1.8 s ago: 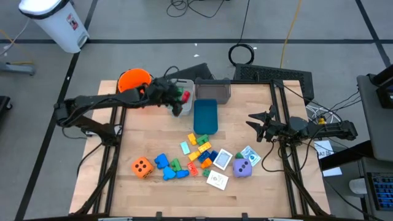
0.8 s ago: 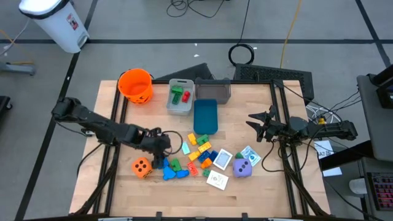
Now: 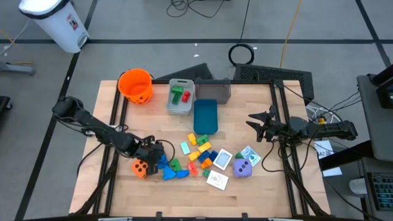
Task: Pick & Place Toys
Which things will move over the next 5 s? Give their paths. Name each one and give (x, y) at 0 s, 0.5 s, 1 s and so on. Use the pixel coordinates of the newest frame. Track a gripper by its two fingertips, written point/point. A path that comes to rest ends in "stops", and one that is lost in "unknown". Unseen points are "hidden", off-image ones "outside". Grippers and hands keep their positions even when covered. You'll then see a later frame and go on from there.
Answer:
blue toy block: (161, 161) (162, 162) (165, 154) (168, 147) (166, 145) (167, 147) hidden hidden (155, 147) (149, 148) (143, 149)
robot's left gripper: (161, 158)/(161, 158) (163, 162)/(163, 162) (168, 153)/(168, 153) (170, 136)/(171, 137) (177, 136)/(178, 146) (171, 140)/(169, 153) (172, 139)/(169, 151) (172, 137)/(178, 147) (180, 136)/(182, 148) (148, 140)/(155, 151) (147, 136)/(154, 146)

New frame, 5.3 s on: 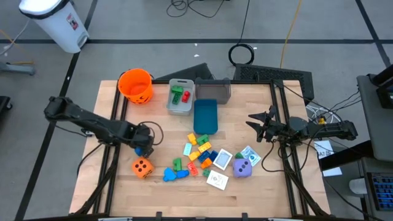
blue toy block: (139, 150) (147, 143) (155, 136) (164, 125) (172, 104) (180, 84) (185, 80) (186, 83) stops
robot's left gripper: (137, 141)/(146, 149) (138, 145)/(145, 153) (146, 141)/(149, 145) (164, 122)/(168, 126) (170, 88)/(174, 91) (180, 80)/(184, 82) (184, 80)/(189, 82) (182, 80)/(190, 83) (180, 80)/(187, 86) (188, 114)/(191, 123) (186, 131)/(188, 140)

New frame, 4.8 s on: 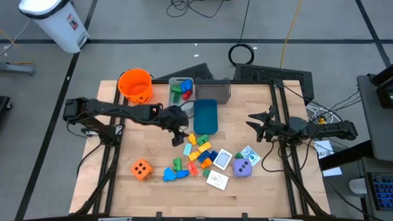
mint toy block: (187, 149) (187, 149) (187, 149) (186, 148) (186, 148) (187, 148) (182, 147) (173, 145) (171, 145) hidden hidden
robot's left gripper: (187, 126)/(189, 136) (184, 134)/(186, 143) (188, 141)/(188, 151) (179, 137)/(181, 146) (177, 139)/(179, 148) (189, 141)/(190, 150) (176, 141)/(179, 150) (172, 135)/(176, 144) (168, 145)/(176, 149) (169, 145)/(176, 150) (172, 144)/(178, 150)

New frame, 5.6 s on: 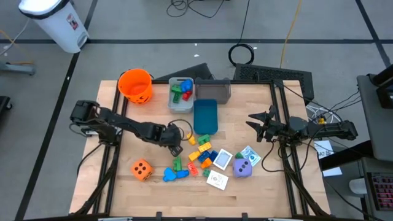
mint toy block: hidden (177, 109) (174, 85) (175, 86) (174, 88) (171, 92) stops
robot's left gripper: (174, 140)/(177, 143) (173, 106)/(177, 109) (173, 91)/(177, 92) (171, 89)/(178, 90) (172, 85)/(184, 88) (181, 82)/(191, 88) (195, 113)/(199, 127) (191, 130)/(193, 145) (185, 132)/(188, 146) (190, 136)/(193, 150) (187, 145)/(188, 155)

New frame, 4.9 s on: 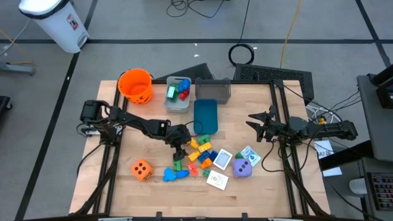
yellow toy block: (193, 142) (193, 142) (193, 142) (193, 143) (194, 143) (194, 143) (193, 142) (191, 135) (183, 108) (176, 82) (176, 83)
robot's left gripper: (186, 144)/(188, 155) (186, 140)/(187, 149) (194, 135)/(196, 143) (195, 136)/(196, 148) (194, 137)/(193, 148) (196, 138)/(194, 147) (191, 139)/(190, 147) (188, 138)/(188, 143) (176, 99)/(180, 103) (176, 82)/(180, 84) (176, 86)/(180, 87)

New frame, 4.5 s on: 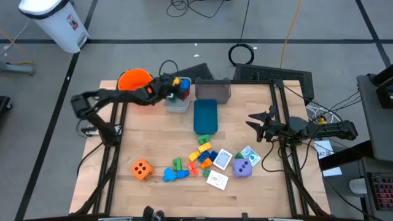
yellow toy block: (176, 82) (176, 83) (176, 85) hidden (175, 91) stops
robot's left gripper: (176, 82)/(180, 84) (176, 86)/(180, 87) (174, 87)/(180, 89) (180, 87)/(188, 92) (193, 112)/(197, 121) (196, 135)/(197, 146) (200, 132)/(203, 143) (200, 134)/(202, 142) (201, 141)/(201, 142) (201, 144)/(201, 144) (204, 144)/(204, 144)

